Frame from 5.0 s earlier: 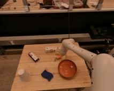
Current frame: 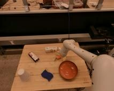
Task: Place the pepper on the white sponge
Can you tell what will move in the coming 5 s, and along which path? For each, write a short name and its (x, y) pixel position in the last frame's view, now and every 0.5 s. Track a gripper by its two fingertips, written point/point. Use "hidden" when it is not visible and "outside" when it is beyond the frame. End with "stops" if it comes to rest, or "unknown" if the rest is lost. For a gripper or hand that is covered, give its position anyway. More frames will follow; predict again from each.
robot's right gripper: (60, 62)/(54, 54) (61, 62)/(54, 55) (61, 63)/(54, 55) (61, 63)/(54, 55) (61, 63)/(54, 55) (61, 63)/(54, 55) (61, 63)/(54, 56) (61, 64)/(53, 56) stops

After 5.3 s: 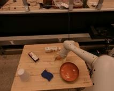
robot's right gripper: (61, 64)/(53, 57) (61, 65)/(53, 57) (61, 65)/(53, 57) (61, 65)/(53, 57) (61, 65)/(53, 58) (61, 65)/(53, 58) (60, 64)/(54, 59) (58, 63)/(55, 61) (57, 62)/(56, 61) (55, 61)/(54, 60) (55, 62)/(51, 59)

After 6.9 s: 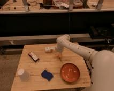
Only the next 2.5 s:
robot's right gripper: (60, 56)/(50, 52) (61, 53)/(52, 49) (63, 53)/(53, 50) (64, 54)/(55, 52) (65, 57)/(55, 54) (61, 57)/(57, 56)

